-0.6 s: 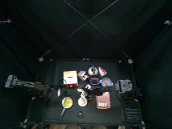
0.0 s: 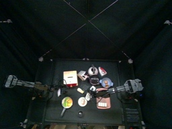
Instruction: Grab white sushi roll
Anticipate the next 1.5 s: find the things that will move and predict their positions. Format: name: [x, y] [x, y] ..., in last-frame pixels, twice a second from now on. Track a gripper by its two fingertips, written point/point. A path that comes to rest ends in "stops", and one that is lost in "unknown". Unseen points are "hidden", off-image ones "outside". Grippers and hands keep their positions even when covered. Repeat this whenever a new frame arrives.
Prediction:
right gripper: [86, 100]/[91, 89] [99, 110]/[102, 100] [101, 110]/[104, 100] [102, 109]/[104, 100]

